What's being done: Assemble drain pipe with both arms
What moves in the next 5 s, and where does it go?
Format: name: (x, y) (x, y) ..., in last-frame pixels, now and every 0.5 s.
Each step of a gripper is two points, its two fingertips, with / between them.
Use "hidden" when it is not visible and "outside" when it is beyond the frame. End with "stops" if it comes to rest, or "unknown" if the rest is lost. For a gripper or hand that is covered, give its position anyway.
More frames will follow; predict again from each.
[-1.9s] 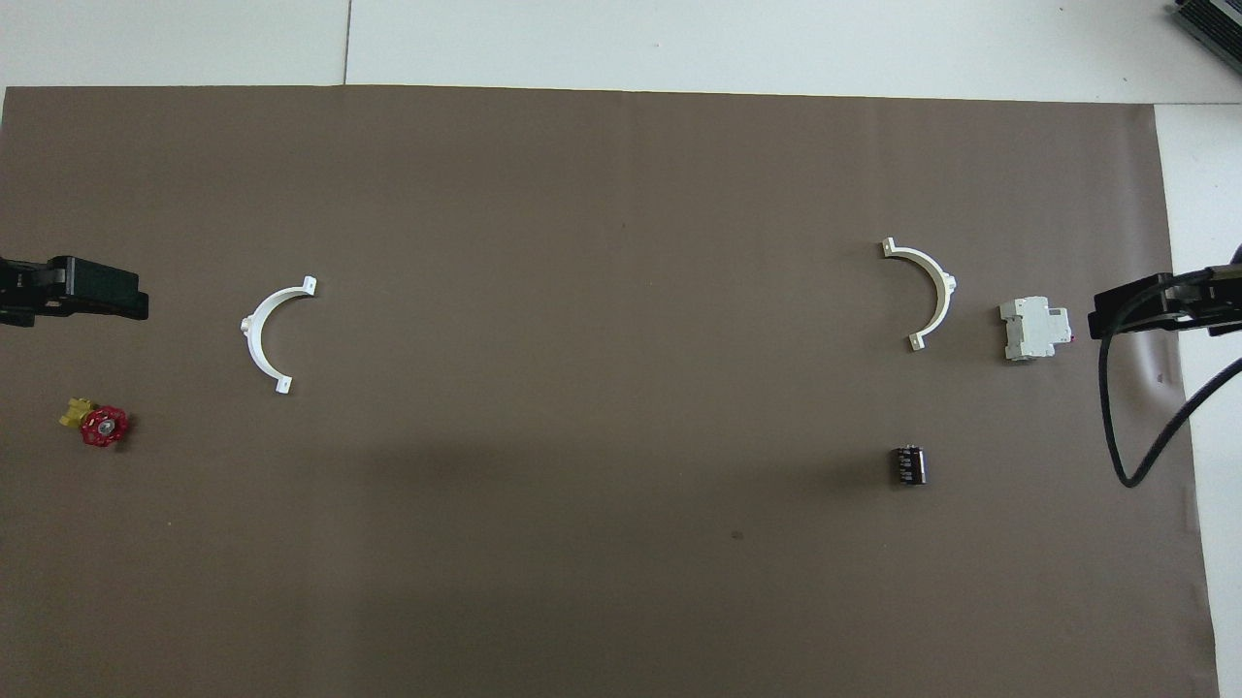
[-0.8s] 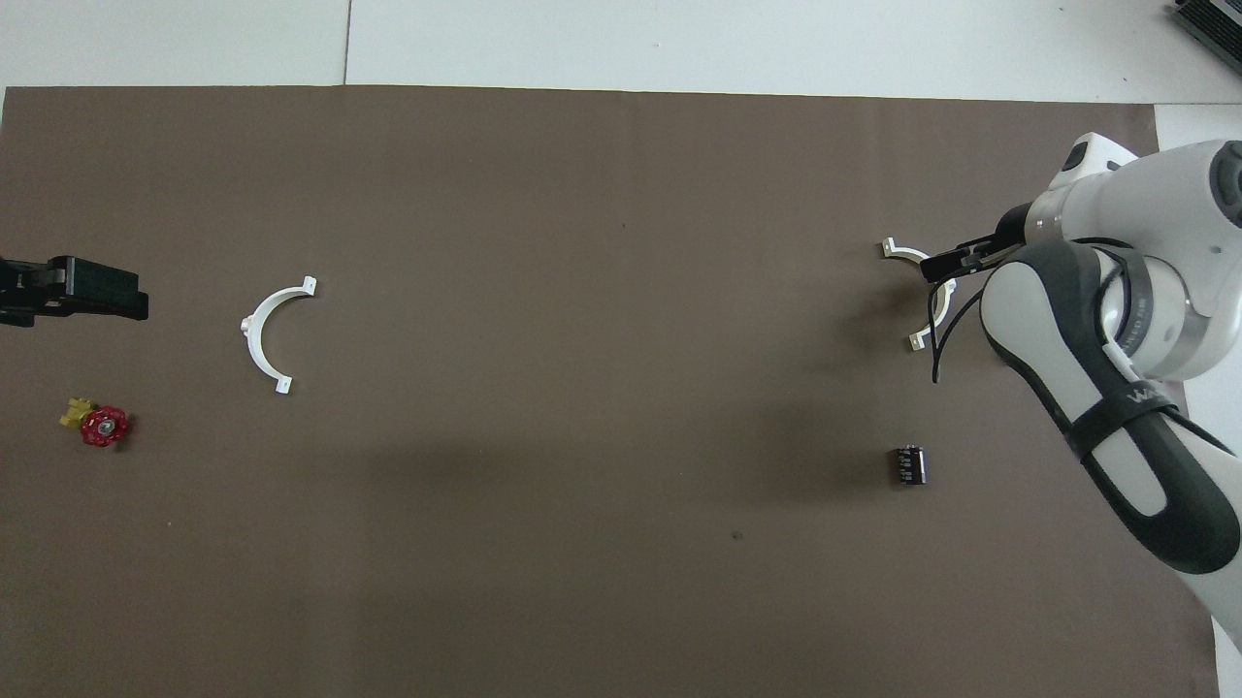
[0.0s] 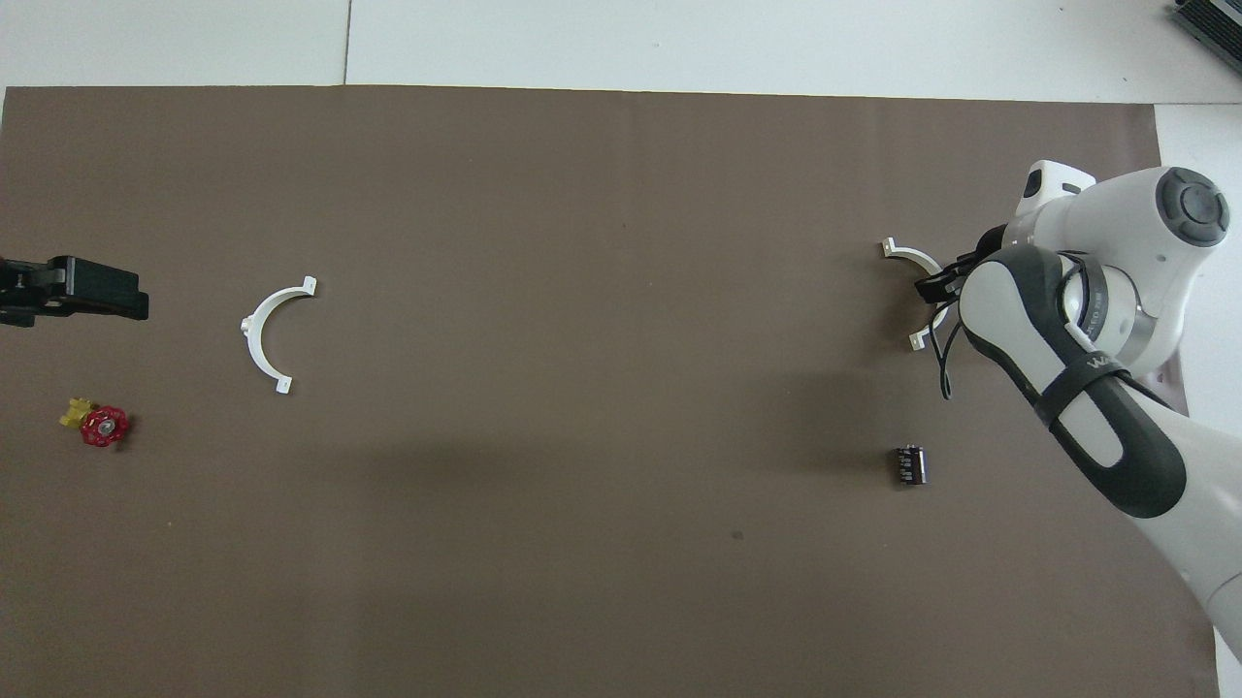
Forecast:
white half-ring pipe clamp: (922, 293) (924, 293) (904, 303) (762, 305) (630, 330) (609, 357) (604, 372) stops
robot's left gripper: (128, 303)/(19, 311) (128, 303)/(19, 311) (128, 303)/(19, 311) (128, 303)/(19, 311) (128, 303)/(19, 311) (129, 303)/(19, 311) (129, 303)/(20, 311) (129, 303)/(20, 311) (129, 302)/(20, 310) (167, 282)/(69, 292) (219, 286)/(144, 307)
robot's right gripper: (960, 262)/(921, 286) (957, 272)/(934, 286) (933, 279)/(920, 284) (800, 296)/(784, 297) (661, 334)/(645, 334) (627, 358)/(612, 358) (633, 368)/(619, 369) (635, 370)/(620, 371) (675, 347)/(615, 351) (856, 273)/(778, 274) (1058, 269)/(970, 265)

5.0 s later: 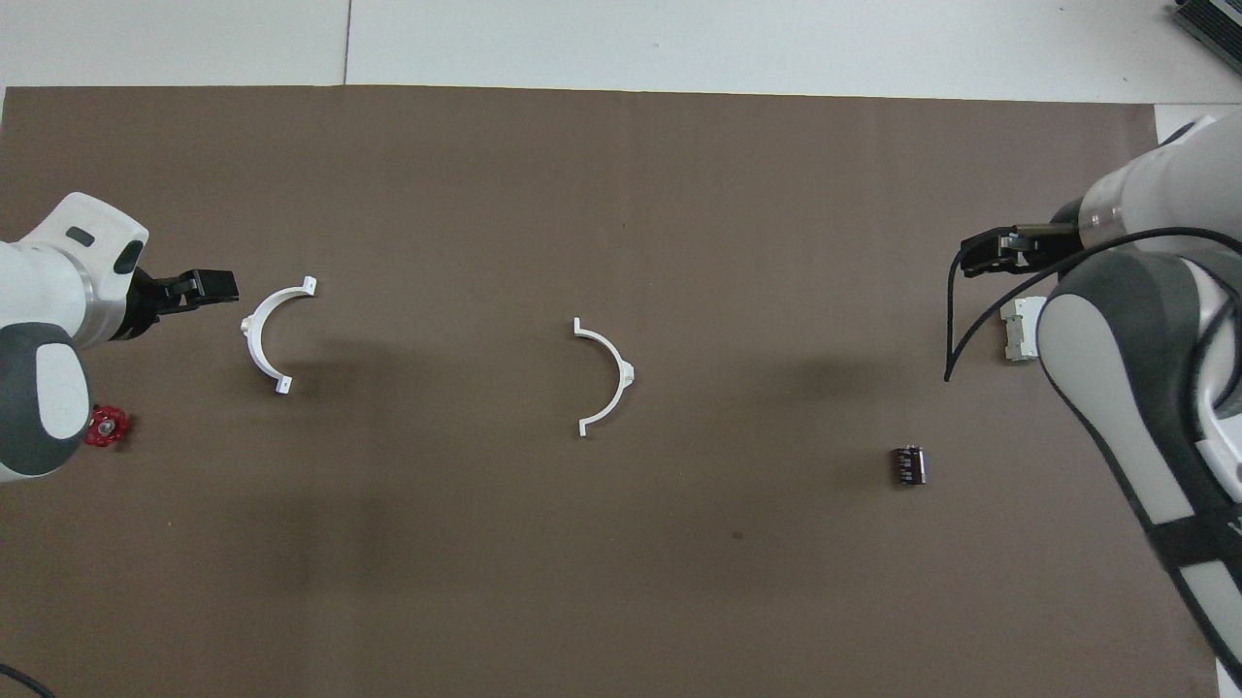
white half-ring pipe clamp: (277, 334) (277, 334) (277, 334) (277, 334) (288, 327) (314, 322) (428, 318) (496, 345) (519, 358) (534, 362) (538, 362)
robot's left gripper: (220, 287)/(145, 307) (269, 328)/(206, 355) (281, 325)/(220, 354) (279, 326)/(222, 352) (257, 336)/(252, 338) (291, 331)/(286, 333) (407, 329)/(403, 331) (483, 358)/(478, 360) (506, 369)/(502, 372) (521, 373)/(517, 375) (528, 375)/(524, 378)
robot's right gripper: (1060, 270)/(972, 266) (1202, 342)/(1098, 331) (1209, 346)/(1102, 336) (1184, 334)/(1075, 332) (1190, 328)/(1080, 326) (1202, 330)/(1092, 326) stops

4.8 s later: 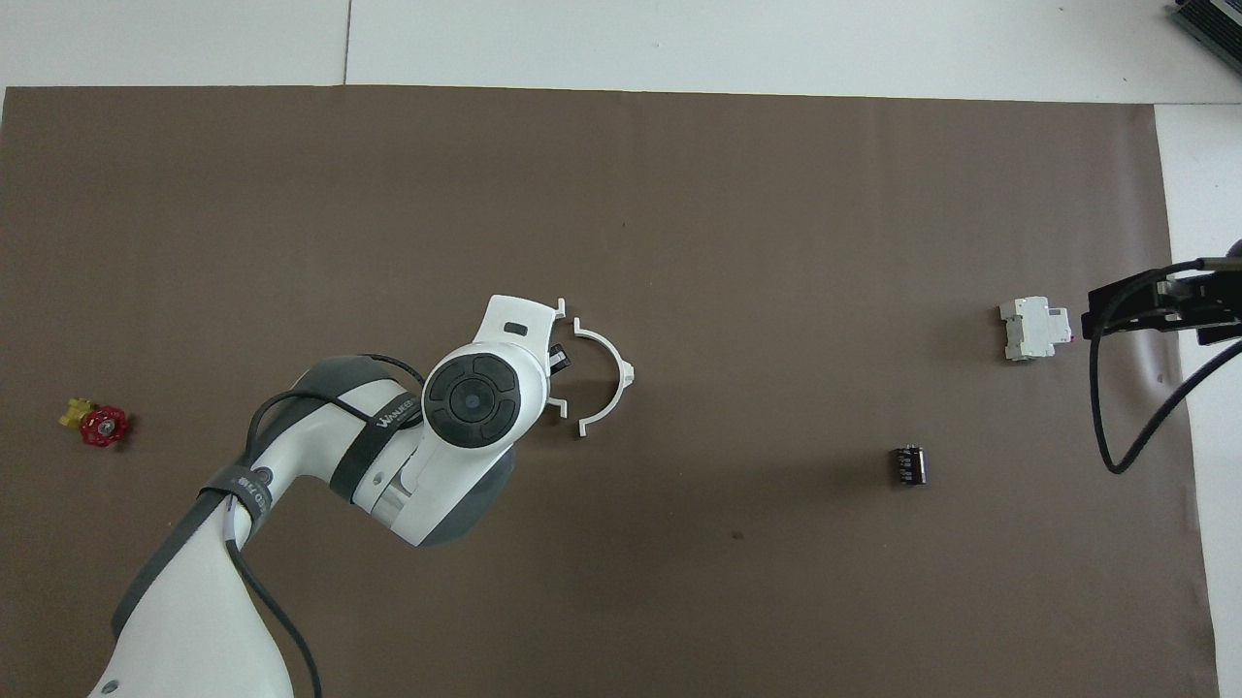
robot's left gripper: (523, 371)/(519, 374) (530, 381)/(526, 384) (530, 382)/(526, 385) (537, 386)/(533, 389) (546, 380)/(523, 394) (561, 370)/(503, 405) (553, 366)/(493, 399) (440, 337)/(360, 364) (215, 348)/(104, 366) (109, 372)/outside (91, 367)/outside

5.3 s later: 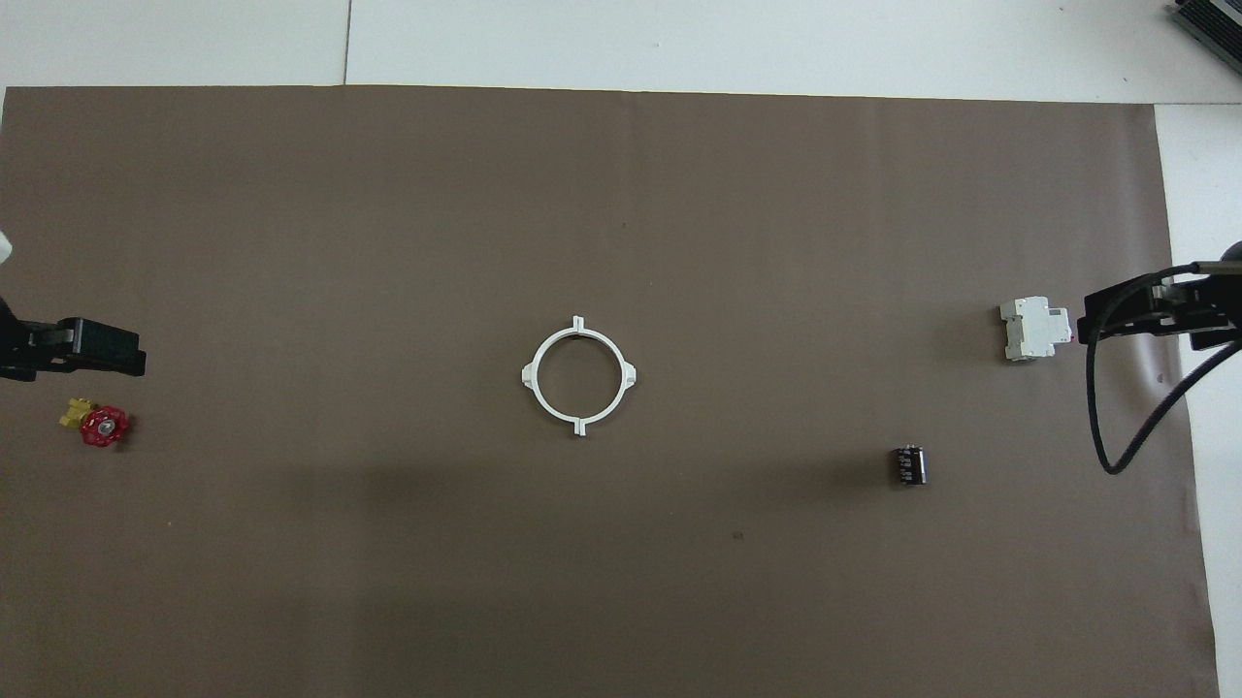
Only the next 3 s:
robot's left gripper: (125, 360)/(21, 367) (111, 344)/(1, 348) (99, 316)/outside (101, 320)/outside (100, 332)/outside (117, 322)/(4, 322) (117, 323)/(5, 324)

